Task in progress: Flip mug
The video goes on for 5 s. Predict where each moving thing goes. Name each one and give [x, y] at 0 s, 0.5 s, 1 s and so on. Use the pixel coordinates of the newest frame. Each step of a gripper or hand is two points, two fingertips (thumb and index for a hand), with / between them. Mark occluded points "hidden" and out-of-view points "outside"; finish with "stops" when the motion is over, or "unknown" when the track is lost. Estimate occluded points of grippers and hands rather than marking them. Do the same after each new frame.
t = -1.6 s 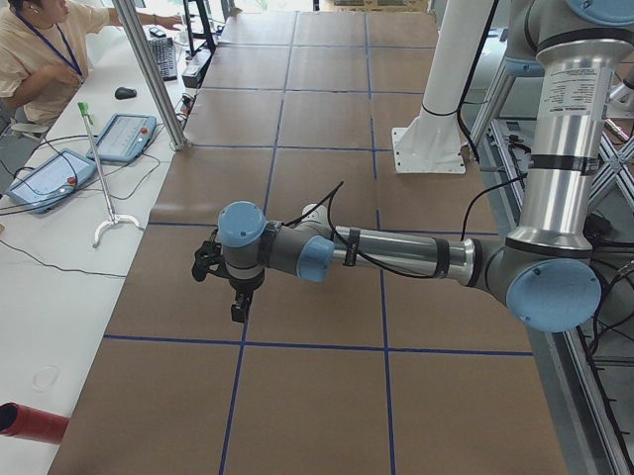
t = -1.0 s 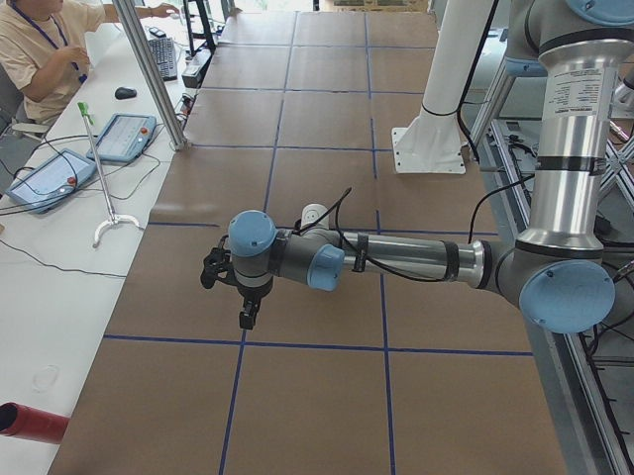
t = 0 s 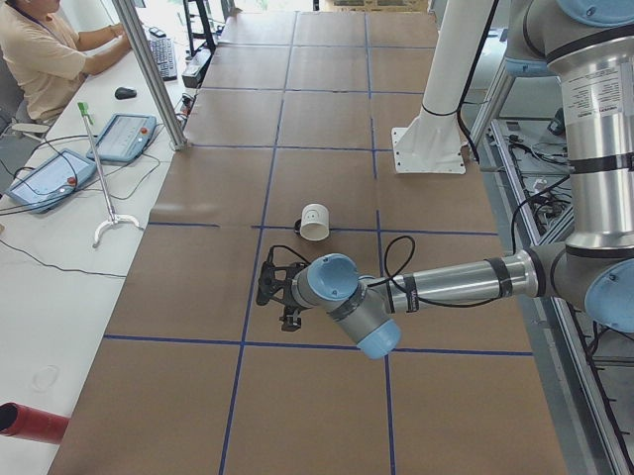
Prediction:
white mug with black handle: [314, 222] [314, 222] [314, 222] [314, 222] [314, 222] [314, 221] [313, 220] [313, 220] hidden hidden [301, 129]
black robot gripper: [288, 331]/[293, 321] [297, 292]/[300, 277] [306, 253]/[307, 234] [311, 233]/[312, 215] [314, 222]/[315, 205] [316, 215]/[317, 201] [315, 212]/[316, 202] [312, 203]/[313, 196] [304, 185]/[305, 179] [298, 165]/[299, 160] [299, 131]/[300, 126]
human hand on the left: [127, 36]/[135, 37] [125, 35]/[133, 36] [124, 35]/[132, 35] [124, 34]/[132, 34] [124, 34]/[132, 34] [124, 34]/[132, 33] [124, 34]/[131, 33] [124, 34]/[131, 33] [124, 34]/[131, 33] [122, 34]/[129, 32] [105, 26]/[111, 22]
human hand on the right: [123, 31]/[129, 27] [122, 32]/[128, 28] [121, 34]/[127, 29] [120, 31]/[126, 27] [119, 26]/[126, 24] [119, 23]/[126, 21] [119, 22]/[126, 20] [126, 22]/[133, 20] [142, 23]/[150, 20] [150, 24]/[158, 21] [106, 27]/[111, 22]

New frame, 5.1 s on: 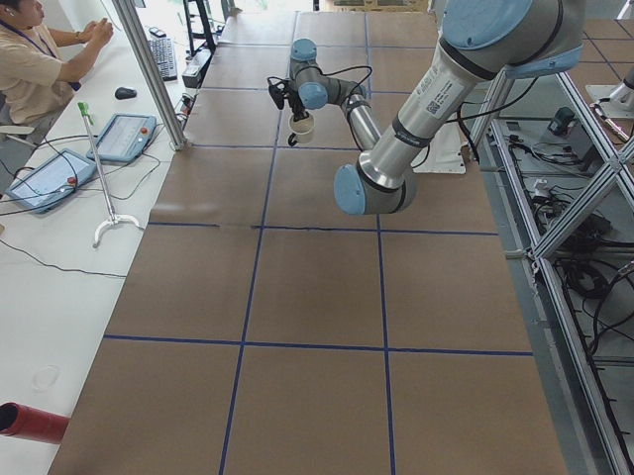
white mug with black handle: [301, 129] [310, 138] stops
black robot gripper: [299, 121]/[300, 117] [309, 129]/[309, 125] [309, 129]/[309, 125] [308, 128]/[308, 124] [310, 131]/[307, 125] [311, 133]/[305, 126] [302, 129]/[302, 121] [290, 131]/[295, 123] [266, 177]/[269, 170] [241, 223]/[244, 216] [234, 295]/[238, 288]
human hand on the left: [100, 24]/[106, 19] [58, 65]/[65, 66] [57, 89]/[65, 90] [62, 106]/[71, 107] [60, 103]/[68, 106] [58, 100]/[65, 106] outside outside outside [31, 55]/[32, 65] [23, 68]/[23, 77]
human hand on the right: [93, 28]/[98, 22] [56, 64]/[63, 64] outside outside outside outside outside [74, 36]/[79, 41] [78, 39]/[83, 44] [82, 41]/[87, 47] [67, 46]/[73, 52]

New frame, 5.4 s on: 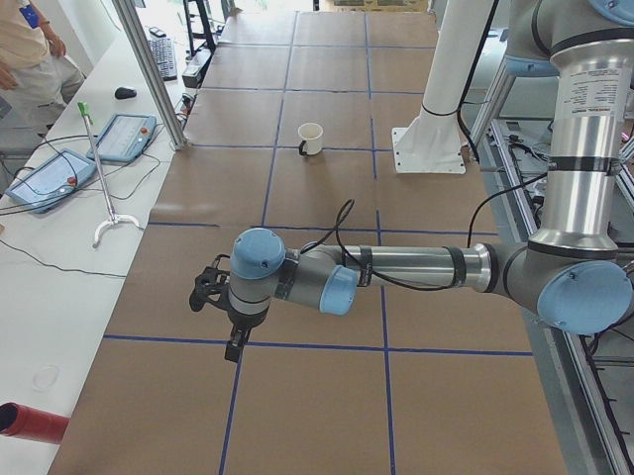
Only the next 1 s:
black robot gripper: [231, 361]/[235, 353] [250, 359]/[252, 351] [269, 356]/[269, 349]
human hand on the left: [15, 80]/[14, 88] [25, 86]/[24, 94] [35, 92]/[34, 100]
human hand on the right: [52, 50]/[58, 57] [51, 61]/[55, 68] [49, 72]/[52, 79]

